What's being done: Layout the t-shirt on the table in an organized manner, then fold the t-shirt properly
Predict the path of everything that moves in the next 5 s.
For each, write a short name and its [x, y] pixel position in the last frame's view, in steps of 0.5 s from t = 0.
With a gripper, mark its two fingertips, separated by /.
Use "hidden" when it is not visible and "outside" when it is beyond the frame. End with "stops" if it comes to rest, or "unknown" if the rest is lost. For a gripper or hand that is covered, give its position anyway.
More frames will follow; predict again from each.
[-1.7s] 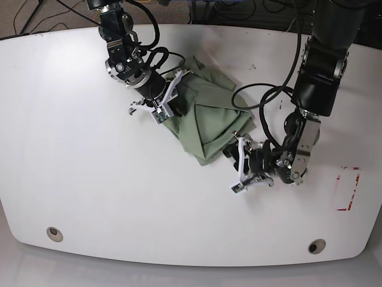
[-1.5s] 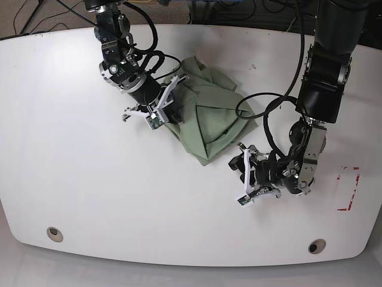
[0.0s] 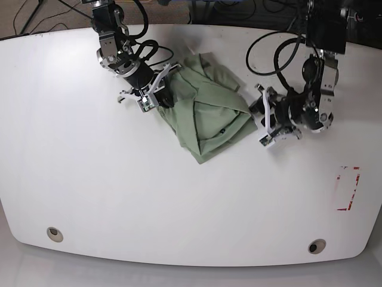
green collared t-shirt: [207, 106] [213, 107] [220, 108] [219, 109] [219, 110] [217, 111] [215, 113] stops
robot's left gripper: [259, 123]/[250, 112] [254, 149]/[245, 138] [269, 170]/[259, 159] [272, 122]/[261, 109] [252, 102]/[242, 92] [249, 123]/[240, 113] [270, 138]/[261, 127] [285, 159]/[273, 151] [260, 161]/[245, 153] [244, 159]/[230, 152] [239, 152]/[225, 144]
robot's right gripper: [171, 105]/[169, 106] [190, 96]/[188, 97] [193, 99]/[191, 100] [191, 101]/[189, 102] [189, 100]/[187, 101] [190, 97]/[188, 98] [185, 100]/[173, 106] [189, 131]/[160, 144] [186, 145]/[159, 156] [188, 144]/[163, 153] [198, 145]/[172, 154]

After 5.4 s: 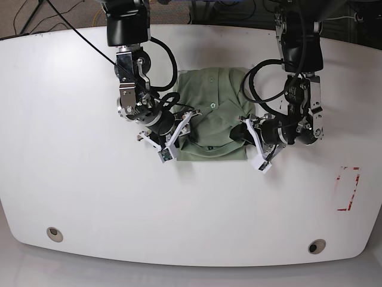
green collared t-shirt: [213, 114] [213, 117] [213, 121] [212, 127] [212, 134] [211, 137] [211, 138] [211, 138] [211, 138] [211, 138] [213, 140]
robot's left gripper: [237, 143]/[232, 141] [239, 148]/[234, 145] [240, 157]/[235, 154] [244, 168]/[239, 164] [249, 176]/[244, 172] [251, 183]/[245, 178] [251, 176]/[241, 168] [249, 174]/[233, 164] [237, 171]/[223, 161] [227, 170]/[224, 168] [234, 175]/[232, 174]
robot's right gripper: [192, 143]/[182, 147] [187, 149]/[184, 150] [185, 156]/[182, 157] [185, 163]/[182, 165] [186, 172]/[182, 173] stops

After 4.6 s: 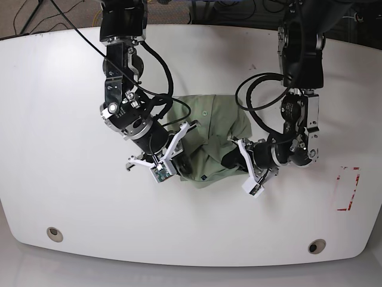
green collared t-shirt: [211, 138] [214, 141] [217, 144] [219, 146] [221, 152] [222, 158] [222, 159] [216, 155] stops
robot's left gripper: [227, 169]/[225, 168] [236, 175]/[234, 174] [247, 173]/[245, 171] [257, 179]/[254, 177] [258, 184]/[255, 182] [260, 197]/[257, 195] [264, 200]/[255, 195] [260, 214]/[251, 209] [272, 222]/[262, 215] [274, 157]/[264, 149] [260, 143]/[250, 136]
robot's right gripper: [189, 173]/[185, 175] [187, 174]/[184, 176] [187, 175]/[184, 177] [189, 177]/[185, 179] [190, 186]/[187, 188] [190, 194]/[187, 196] [191, 196]/[188, 197] [185, 199]/[165, 207] [188, 194]/[160, 207] [191, 151]/[163, 164] [203, 141]/[176, 154]

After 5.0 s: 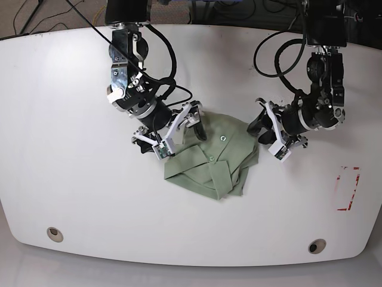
green collared t-shirt: [215, 154] [215, 148] [214, 141] [213, 133] [214, 123] [214, 123] [214, 123] [214, 123] [214, 123] [214, 123] [226, 121]
robot's left gripper: [260, 143]/[250, 136] [245, 152]/[236, 146] [243, 132]/[234, 126] [242, 108]/[232, 101] [244, 104]/[235, 96] [262, 135]/[252, 127] [228, 157]/[217, 149] [192, 163]/[180, 156] [202, 145]/[190, 139] [210, 139]/[198, 134] [215, 136]/[204, 131]
robot's right gripper: [203, 141]/[176, 154] [211, 141]/[191, 150] [206, 133]/[197, 137] [198, 113]/[190, 118] [195, 117]/[187, 122] [191, 133]/[182, 138] [155, 146]/[146, 150] [120, 149]/[111, 152] [117, 150]/[107, 152] [119, 148]/[110, 150] [121, 148]/[111, 150]

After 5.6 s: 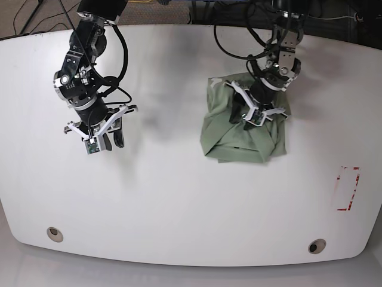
green collared t-shirt: [245, 119] [288, 110] [325, 101] [344, 97] [362, 92] [365, 91] stops
robot's left gripper: [249, 126]/[237, 121] [292, 116]/[282, 109] [333, 111]/[323, 104] [362, 105]/[353, 98] [371, 105]/[363, 98] [373, 133]/[364, 126] [340, 161]/[329, 153] [314, 144]/[300, 140] [296, 79]/[283, 76] [277, 15]/[264, 11] outside
robot's right gripper: [120, 148]/[110, 150] [120, 147]/[110, 150] [120, 148]/[111, 150] [123, 147]/[114, 150] [125, 143]/[115, 146] [124, 143]/[114, 147] [134, 150]/[124, 154] [130, 135]/[120, 138] [135, 83]/[125, 86] [130, 44]/[120, 46] [132, 2]/[124, 3]

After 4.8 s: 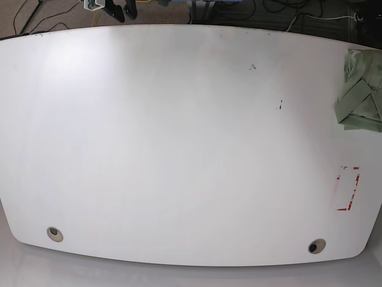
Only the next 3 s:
robot's left gripper: outside outside outside outside outside [275, 2]/[266, 1] [277, 2]/[267, 0]
robot's right gripper: [131, 18]/[122, 20] outside outside outside outside outside [156, 1]/[149, 1]

